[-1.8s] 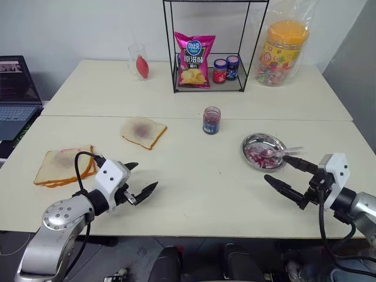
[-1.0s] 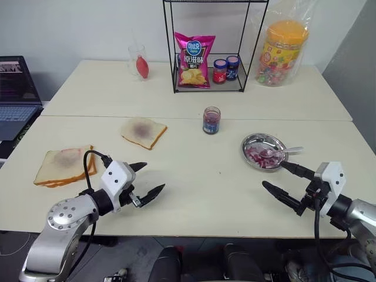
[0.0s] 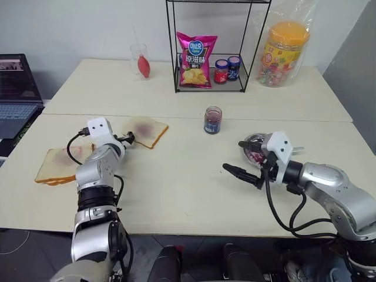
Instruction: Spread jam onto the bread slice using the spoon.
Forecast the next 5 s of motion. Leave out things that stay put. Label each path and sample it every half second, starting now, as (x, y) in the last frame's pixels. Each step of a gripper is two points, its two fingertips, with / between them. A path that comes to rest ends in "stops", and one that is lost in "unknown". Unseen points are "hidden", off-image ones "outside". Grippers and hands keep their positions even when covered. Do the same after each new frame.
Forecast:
bread slice: (145, 132) (145, 132) (147, 132) (159, 143) (171, 155) (189, 174) (193, 174) (193, 173) (194, 174) (192, 174) (191, 174)
left gripper: (132, 133)/(117, 135) (138, 129)/(126, 134) (138, 127)/(135, 132) (149, 137)/(146, 141) (160, 146)/(158, 149) (184, 163)/(181, 162) (191, 164)/(186, 157) (189, 166)/(179, 149) (194, 166)/(188, 137) (204, 175)/(201, 144) (214, 183)/(215, 150)
right gripper: (223, 165)/(238, 143) (222, 162)/(237, 140) (222, 160)/(237, 137) (229, 174)/(242, 149) (236, 188)/(246, 161) (237, 205)/(244, 175) (235, 209)/(243, 178) (235, 203)/(245, 174) (276, 140)/(303, 130) (283, 137)/(299, 137) (290, 134)/(295, 144)

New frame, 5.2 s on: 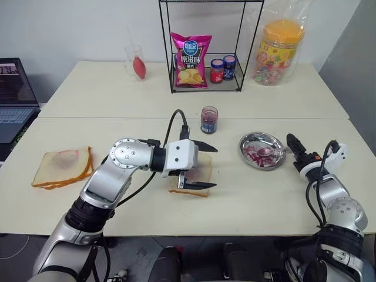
metal spoon: (277, 150) (277, 150) (276, 144) (277, 135) (238, 92) (212, 98) (207, 111) (207, 116) (206, 108) stops
left gripper: (217, 184)/(218, 151) (220, 179)/(222, 146) (213, 171)/(210, 139) (198, 157)/(188, 128) (180, 136)/(162, 116) (175, 140)/(153, 122) (174, 139)/(153, 122) (174, 139)/(153, 121) (176, 139)/(156, 121) (176, 135)/(155, 118) (174, 132)/(153, 116)
right gripper: (289, 134)/(292, 146) (288, 136)/(291, 146) (291, 130)/(292, 138) (293, 117)/(294, 125) (253, 63)/(253, 75) (213, 76)/(216, 83) (203, 90)/(207, 96) (203, 97)/(207, 102) (209, 87)/(211, 94) (210, 86)/(213, 93) (213, 85)/(215, 92)

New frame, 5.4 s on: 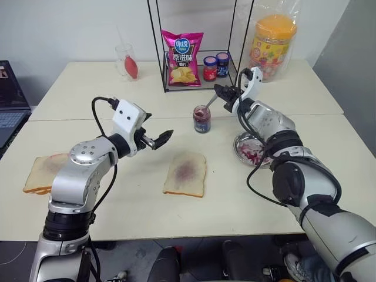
metal spoon: (207, 105) (210, 103) (210, 102) (210, 101) (211, 99) (212, 96) (203, 97) (186, 145) (183, 157) (187, 149) (183, 158)
left gripper: (173, 130)/(152, 114) (180, 133)/(160, 116) (182, 134)/(163, 116) (183, 132)/(163, 115) (184, 130)/(164, 113) (183, 129)/(164, 111) (168, 157)/(152, 135) (160, 189)/(145, 164) (160, 204)/(147, 177) (163, 198)/(149, 172) (162, 199)/(148, 173)
right gripper: (214, 85)/(217, 92) (218, 83)/(220, 90) (219, 82)/(222, 90) (221, 81)/(223, 88) (223, 79)/(225, 87) (225, 76)/(227, 84) (215, 74)/(218, 82) (188, 121)/(192, 128) (178, 136)/(183, 142) (179, 130)/(185, 136) (178, 137)/(184, 142)

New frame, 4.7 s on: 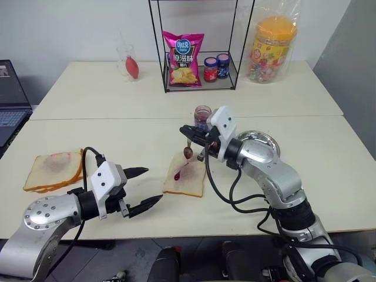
metal spoon: (189, 146) (180, 166) (181, 167) (201, 149) (182, 159) (191, 158) (192, 151) (190, 164) (205, 152) (213, 136) (262, 129)
left gripper: (163, 194)/(149, 169) (161, 202)/(147, 175) (160, 206)/(148, 178) (162, 202)/(149, 175) (163, 202)/(150, 175) (163, 203)/(150, 175) (162, 202)/(150, 174) (164, 200)/(151, 173) (167, 196)/(155, 169) (180, 176)/(167, 149) (222, 166)/(214, 135)
right gripper: (179, 129)/(185, 134) (178, 142)/(183, 148) (182, 143)/(186, 149) (206, 126)/(210, 134) (185, 135)/(190, 143) (196, 136)/(200, 143) (196, 129)/(200, 137) (192, 141)/(196, 148) (209, 129)/(213, 137) (222, 112)/(225, 120) (278, 109)/(280, 117)

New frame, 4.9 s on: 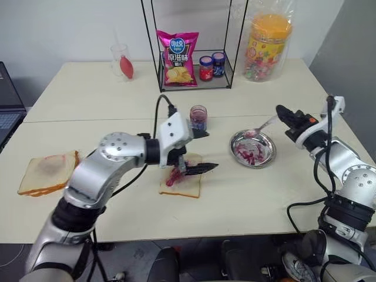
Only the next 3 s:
metal spoon: (261, 127) (269, 136) (272, 144) (269, 146) (267, 146) (267, 146) (270, 147)
left gripper: (219, 164)/(209, 134) (238, 170)/(231, 140) (240, 170)/(233, 140) (243, 169)/(236, 139) (243, 166)/(236, 137) (199, 156)/(188, 131) (143, 180)/(129, 156)
right gripper: (277, 106)/(279, 115) (283, 119)/(285, 126) (284, 127)/(286, 136) (280, 127)/(288, 136) (281, 119)/(298, 125) (283, 107)/(304, 105) (263, 168)/(278, 147)

